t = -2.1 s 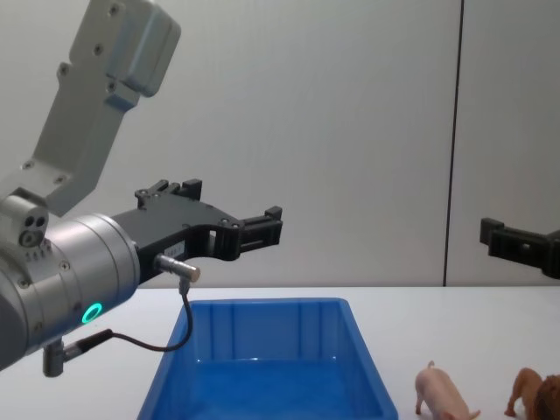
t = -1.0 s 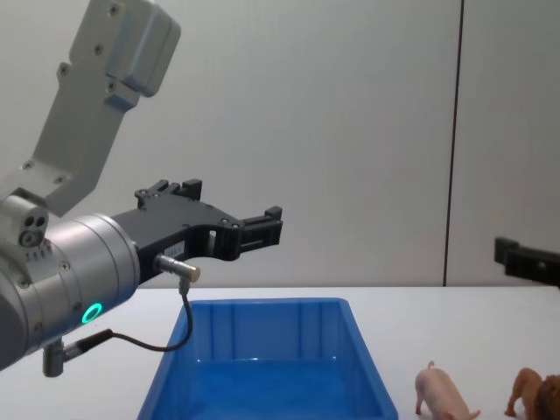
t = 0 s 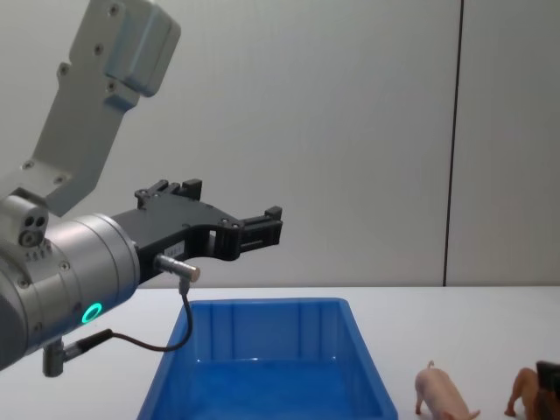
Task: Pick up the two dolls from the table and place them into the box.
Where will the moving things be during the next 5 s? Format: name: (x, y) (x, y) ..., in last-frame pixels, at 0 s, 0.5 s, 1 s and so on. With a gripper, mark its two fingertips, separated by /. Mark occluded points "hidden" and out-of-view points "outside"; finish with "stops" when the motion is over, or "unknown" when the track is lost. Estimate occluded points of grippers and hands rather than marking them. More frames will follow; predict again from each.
brown toy lion: (541, 398) (541, 398) (537, 396) (531, 359) (481, 312) (402, 271) (331, 306) (267, 392) (254, 409) stops
right gripper: (543, 375)/(558, 356) (526, 410)/(558, 391) (526, 415)/(558, 401) (521, 376)/(556, 367) (469, 323)/(505, 314) (389, 276)/(424, 267) (354, 266)/(397, 254) (348, 281)/(407, 264) (401, 313)/(467, 295) (431, 373)/(499, 355) (432, 406)/(487, 392)

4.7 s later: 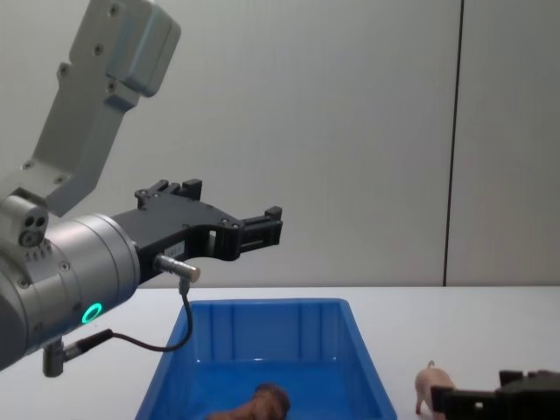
pink toy pig: (442, 396) (439, 394) (434, 366) (418, 314) (367, 255) (296, 319) (226, 382) stops
left gripper: (195, 189)/(275, 220) (195, 189)/(275, 220) (195, 189)/(275, 220) (195, 189)/(275, 220) (195, 189)/(275, 220) (195, 189)/(275, 220) (195, 189)/(275, 220) (195, 190)/(275, 222) (148, 218)/(232, 253) (55, 310)/(150, 344) (9, 367)/(107, 400)
right gripper: (437, 399)/(506, 381) (428, 411)/(475, 399) (425, 386)/(461, 377) (416, 332)/(448, 325) (374, 263)/(410, 256) (356, 280)/(404, 271) (337, 297)/(398, 286) (397, 297)/(458, 284) (417, 297)/(479, 283) (423, 297)/(484, 282) (424, 297)/(486, 282)

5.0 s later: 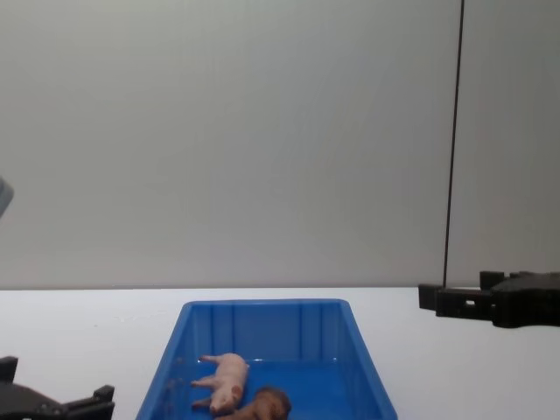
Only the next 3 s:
dark blue toy: hidden hidden (72, 418) (79, 418) (112, 412) (159, 400) (207, 389)
left gripper: (9, 367)/(107, 400) (20, 396)/(113, 414) (40, 415)/(107, 418) (54, 418)/(105, 418) (93, 379)/(149, 387) (156, 311)/(219, 333) (218, 243)/(290, 278)

